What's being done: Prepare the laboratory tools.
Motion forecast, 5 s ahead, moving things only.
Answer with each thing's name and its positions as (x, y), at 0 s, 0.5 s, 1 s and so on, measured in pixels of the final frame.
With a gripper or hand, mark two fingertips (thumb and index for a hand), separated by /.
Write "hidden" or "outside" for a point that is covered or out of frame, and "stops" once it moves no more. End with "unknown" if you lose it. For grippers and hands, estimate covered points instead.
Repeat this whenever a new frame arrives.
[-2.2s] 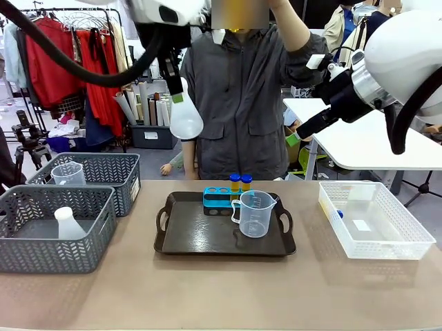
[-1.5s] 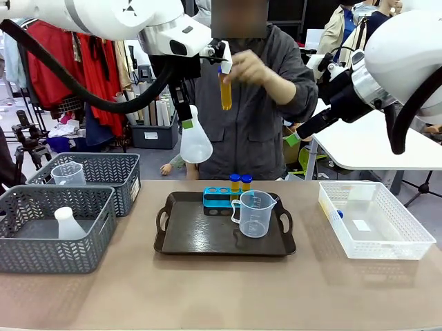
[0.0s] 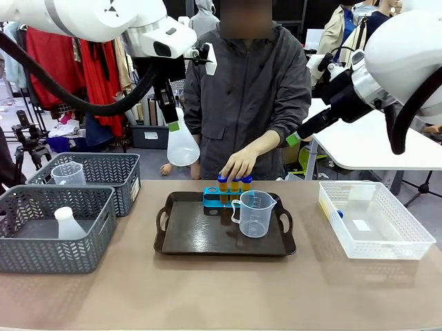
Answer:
translucent conical flask with white cap: (182, 141) (182, 141) (189, 154) (200, 175) (209, 194) (209, 205) (208, 207) (207, 210) (206, 214) stops
blue-capped test tube of yellow liquid: (331, 210) (331, 210) (331, 210) (331, 210) (331, 210) (331, 210) (333, 210) (335, 195) (299, 145) (262, 100) (243, 62)
hand on the right: (226, 175)/(220, 176) (271, 169)/(271, 172) (288, 180)/(292, 186) (282, 180)/(287, 186) (282, 175)/(287, 181) (300, 152)/(304, 158) (335, 199)/(343, 207) (333, 191)/(345, 198) (300, 142)/(307, 136) (261, 95)/(266, 83) (237, 56)/(243, 39)
robot's left gripper: (176, 129)/(174, 120) (176, 129)/(174, 119) (184, 140)/(184, 130) (199, 164)/(200, 155) (209, 184)/(211, 176) (208, 195)/(210, 187) (207, 197)/(209, 190) (205, 201)/(207, 193) (203, 204)/(205, 196) (202, 205)/(205, 190) (197, 196)/(201, 180)

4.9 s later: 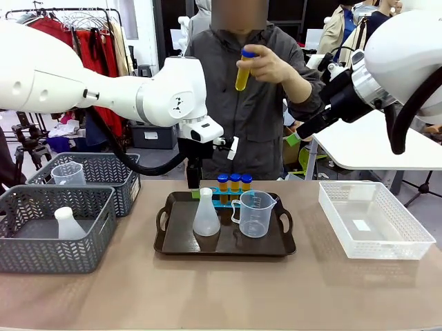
blue-capped test tube of yellow liquid: (244, 70) (239, 32) (236, 10) (235, 3) (235, 5) (227, 44) (216, 129) (211, 181) (212, 190) stops
hand on the left: (197, 183)/(193, 190) outside outside (196, 183)/(192, 190) (196, 182)/(192, 189) (195, 181)/(191, 188) (195, 179)/(192, 187) (195, 178)/(193, 185) (199, 177)/(197, 184) (206, 177)/(202, 184) (206, 179)/(202, 186)
hand on the right: (238, 64)/(244, 48) (233, 25)/(238, 3) (235, 1)/(239, 0) outside outside (226, 38)/(227, 31) (215, 122)/(212, 110) (212, 173)/(206, 168) (235, 179)/(233, 180) (280, 177)/(286, 184) (285, 180)/(288, 187)
robot's left gripper: (198, 197)/(202, 180) (196, 196)/(200, 179) (197, 197)/(201, 180) (192, 190)/(199, 173) (171, 159)/(181, 144) (155, 138)/(160, 122) (153, 134)/(152, 118) (157, 134)/(155, 118) stops

